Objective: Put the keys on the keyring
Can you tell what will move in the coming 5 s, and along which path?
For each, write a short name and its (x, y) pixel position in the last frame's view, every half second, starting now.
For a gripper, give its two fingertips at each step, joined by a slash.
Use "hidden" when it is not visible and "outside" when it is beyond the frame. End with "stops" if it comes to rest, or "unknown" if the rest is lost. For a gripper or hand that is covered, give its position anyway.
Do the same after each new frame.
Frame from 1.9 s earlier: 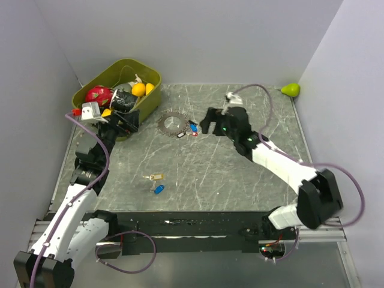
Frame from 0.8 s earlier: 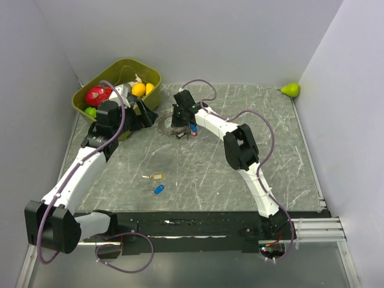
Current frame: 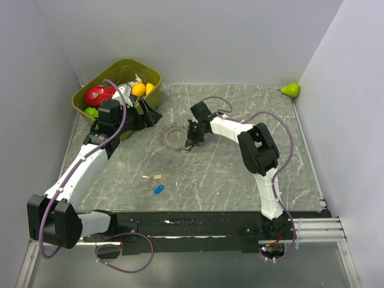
large metal keyring with tagged keys: (176, 137) (188, 153) (194, 161) stops
robot's left gripper: (145, 119)/(161, 116) (149, 123)/(164, 118) (153, 131)/(168, 126) (139, 128)/(156, 123) (144, 129)/(159, 123) (148, 131)/(163, 124) (152, 134)/(167, 127) (157, 138)/(172, 131) (171, 150)/(187, 146) (173, 151)/(186, 148) (171, 152)/(185, 150)
robot's right gripper: (186, 146)/(186, 146) (208, 161)/(208, 161) (221, 147)/(221, 147) (228, 153)/(228, 153) (236, 162)/(236, 162) (235, 164)/(235, 164) (218, 149)/(218, 149) (207, 150)/(207, 150) (220, 167)/(220, 167) (214, 166)/(214, 166) (212, 164)/(212, 164)

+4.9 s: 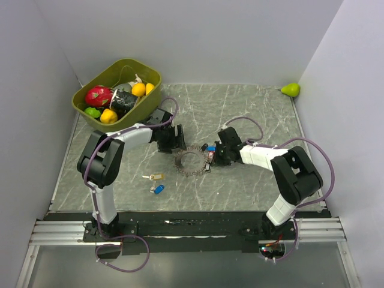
large metal keyring with tagged keys: (191, 160) (191, 160) (191, 160) (191, 160) (193, 163) (189, 168) (192, 171) (193, 171) (194, 171) (198, 173) (202, 174)
robot's left gripper: (171, 152)/(185, 150) (169, 152)/(183, 150) (161, 155)/(176, 154) (166, 160)/(176, 161) (174, 159)/(175, 159) (180, 154)/(181, 154) (191, 152)/(192, 152) (180, 147)/(194, 149) (173, 155)/(185, 156) (184, 157)/(195, 158) (195, 157)/(205, 157)
robot's right gripper: (212, 164)/(212, 164) (213, 165)/(213, 165) (210, 145)/(210, 145) (211, 152)/(211, 152) (208, 163)/(208, 163) (202, 176)/(202, 176) (199, 182)/(199, 182) (198, 171)/(198, 171) (202, 167)/(202, 167) (205, 166)/(205, 166) (207, 165)/(207, 165)

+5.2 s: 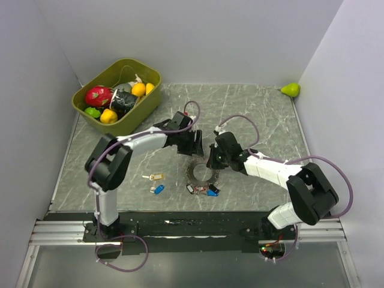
robot's left gripper: (192, 155)/(203, 155) (176, 138)/(187, 138) (154, 140)/(166, 139) (151, 146)/(165, 145) (168, 161)/(178, 162) (179, 171)/(185, 172) (181, 176)/(186, 177) (183, 177)/(186, 178) (182, 177)/(184, 178) (179, 176)/(182, 177) (179, 175)/(184, 175)
robot's right gripper: (208, 165)/(208, 165) (199, 167)/(210, 164) (199, 166)/(214, 160) (200, 165)/(215, 158) (191, 171)/(205, 164) (189, 175)/(197, 171) (187, 176)/(194, 173) (186, 176)/(191, 174) (185, 175)/(190, 173) stops

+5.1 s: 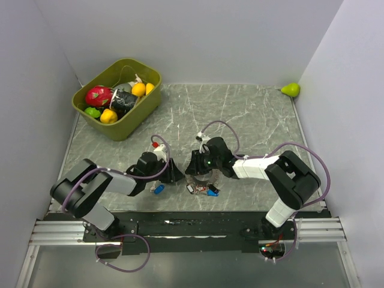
large metal keyring with tagged keys: (202, 174) (202, 174) (202, 174) (201, 174) (198, 176) (194, 180) (190, 184) (189, 183) (191, 179) (193, 178) (195, 185)
robot's left gripper: (180, 176)/(185, 176) (184, 175)/(187, 176) (186, 175)/(186, 175) (185, 174)/(185, 174) (183, 169)/(183, 169) (184, 172)/(184, 172) (186, 175)/(186, 175) (187, 176)/(187, 176) (181, 165)/(186, 173) (181, 161)/(185, 170) (182, 164)/(184, 174)
robot's right gripper: (186, 172)/(190, 171) (186, 173)/(190, 172) (186, 172)/(190, 172) (190, 164)/(196, 163) (192, 167)/(200, 160) (193, 173)/(196, 165) (191, 175)/(192, 169) (188, 176)/(189, 173) (189, 173)/(189, 173) (193, 166)/(193, 166) (198, 171)/(198, 171)

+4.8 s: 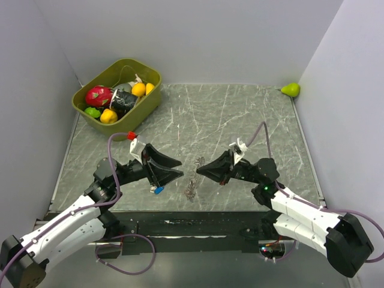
large metal keyring with tagged keys: (195, 179) (196, 196) (202, 205) (205, 208) (202, 203) (200, 201) (201, 202) (203, 201) (203, 201) (203, 204) (204, 207)
robot's left gripper: (181, 162)/(183, 172) (183, 166)/(185, 177) (183, 167)/(184, 179) (183, 168)/(184, 179) (186, 174)/(187, 183) (191, 175)/(190, 182) (191, 181)/(193, 184) (193, 185)/(194, 188) (196, 188)/(197, 191) (198, 189)/(199, 192) (201, 192)/(201, 193)
robot's right gripper: (197, 170)/(197, 170) (200, 186)/(200, 186) (207, 201)/(207, 201) (207, 203)/(207, 203) (206, 199)/(206, 199) stops

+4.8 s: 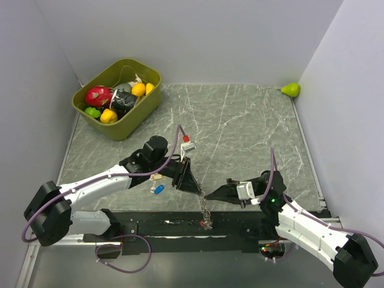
large metal keyring with tagged keys: (203, 206) (204, 208) (204, 202) (203, 186) (199, 179) (192, 177) (188, 178) (188, 180) stops
robot's left gripper: (200, 191)/(201, 193) (201, 193)/(201, 193) (202, 189)/(202, 189) (200, 178)/(200, 178) (194, 170)/(194, 170) (186, 165)/(186, 165) (185, 168)/(185, 168) (185, 169)/(185, 169) (187, 170)/(187, 170) (187, 171)/(187, 171) (183, 166)/(188, 174)
robot's right gripper: (205, 197)/(205, 197) (205, 198)/(205, 198) (205, 197)/(205, 197) (206, 196)/(206, 177) (206, 174)/(214, 153) (192, 166)/(195, 159) (191, 168)/(192, 162) (190, 171)/(190, 164) (190, 172)/(190, 168) (189, 172)/(189, 172) (190, 172)/(190, 172)

